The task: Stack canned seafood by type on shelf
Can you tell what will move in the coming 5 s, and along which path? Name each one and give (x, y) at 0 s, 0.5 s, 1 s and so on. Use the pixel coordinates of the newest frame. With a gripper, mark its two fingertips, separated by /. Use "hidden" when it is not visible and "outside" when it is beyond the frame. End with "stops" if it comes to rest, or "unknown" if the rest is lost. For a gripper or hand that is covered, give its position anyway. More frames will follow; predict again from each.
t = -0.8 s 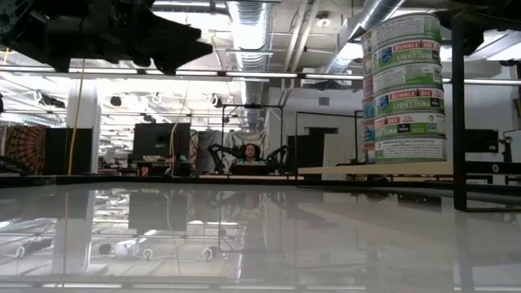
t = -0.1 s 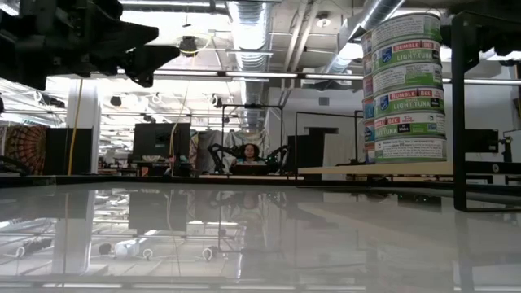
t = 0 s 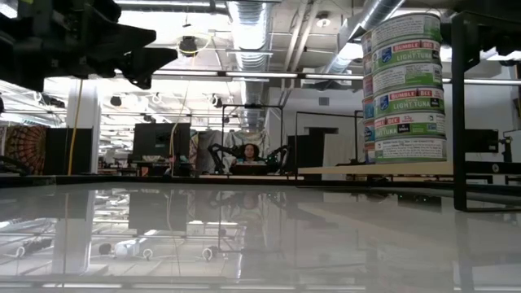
robot's left gripper: (178, 52)/(160, 36) (162, 53)/(143, 36) (153, 63)/(127, 47) (154, 68)/(129, 55) (160, 73)/(141, 62) (161, 76)/(143, 66) (151, 123)/(131, 118) (129, 165)/(110, 161) (124, 171)/(103, 170) (124, 146)/(103, 142) (135, 104)/(117, 94)
robot's right gripper: (455, 6)/(433, 28) (470, 12)/(442, 33) outside/(462, 23) outside outside/(510, 7) outside/(501, 10) outside/(511, 10) outside/(511, 12) outside/(511, 15) stops

